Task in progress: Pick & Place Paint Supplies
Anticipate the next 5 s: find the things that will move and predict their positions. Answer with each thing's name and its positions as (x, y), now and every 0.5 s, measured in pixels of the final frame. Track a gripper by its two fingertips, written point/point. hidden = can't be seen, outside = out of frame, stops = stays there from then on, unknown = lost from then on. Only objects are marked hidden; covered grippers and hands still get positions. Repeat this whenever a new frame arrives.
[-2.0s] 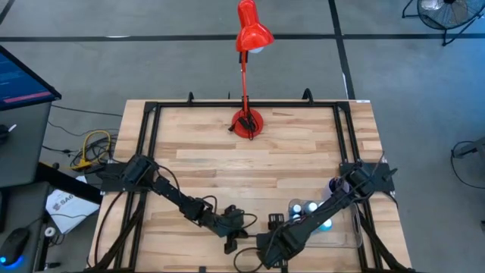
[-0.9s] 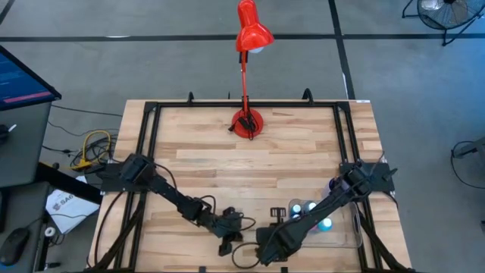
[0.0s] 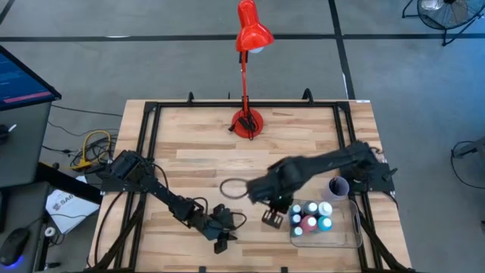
thin black paintbrush: (271, 204) (298, 186) (312, 185) (326, 185) (340, 184) (337, 185) stops
robot's right gripper: (279, 212)/(279, 212) (308, 198)/(308, 198) (363, 200)/(363, 200) (375, 203)/(375, 203) (363, 203)/(363, 203) (355, 204)/(355, 204) (353, 201)/(353, 201) (343, 195)/(347, 194) (337, 192)/(345, 190) (322, 152)/(327, 148) (288, 132)/(291, 123)

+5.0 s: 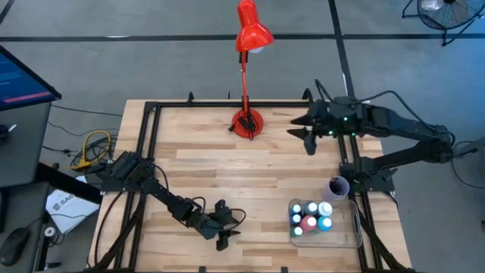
robot's left gripper: (239, 223)/(240, 232) (240, 220)/(242, 229) (243, 220)/(244, 228) (247, 222)/(248, 231) (248, 225)/(248, 233) (257, 203)/(258, 211) (259, 172)/(261, 182) (259, 160)/(262, 168) (260, 157)/(263, 166) (260, 155)/(263, 164) (260, 160)/(261, 169)
robot's right gripper: (288, 132)/(291, 123) (274, 130)/(277, 122) (270, 137)/(272, 127) (270, 146)/(273, 136) (284, 159)/(284, 149) (283, 139)/(286, 130) (299, 132)/(302, 124) (302, 146)/(304, 137) (307, 156)/(307, 147) (308, 159)/(308, 150) (304, 159)/(304, 151)

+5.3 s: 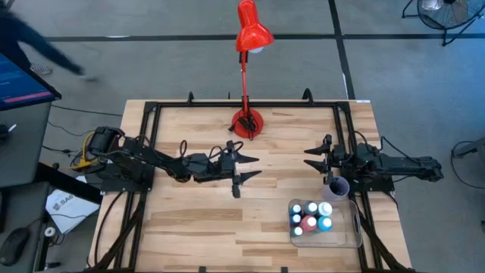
robot's left gripper: (260, 160)/(261, 170) (244, 159)/(245, 168) (210, 156)/(211, 165) (199, 156)/(200, 165) (200, 156)/(201, 164) (195, 158)/(195, 167) (194, 159)/(194, 168) (196, 164)/(195, 172) (196, 166)/(195, 175) (197, 170)/(196, 178) (197, 170)/(197, 178)

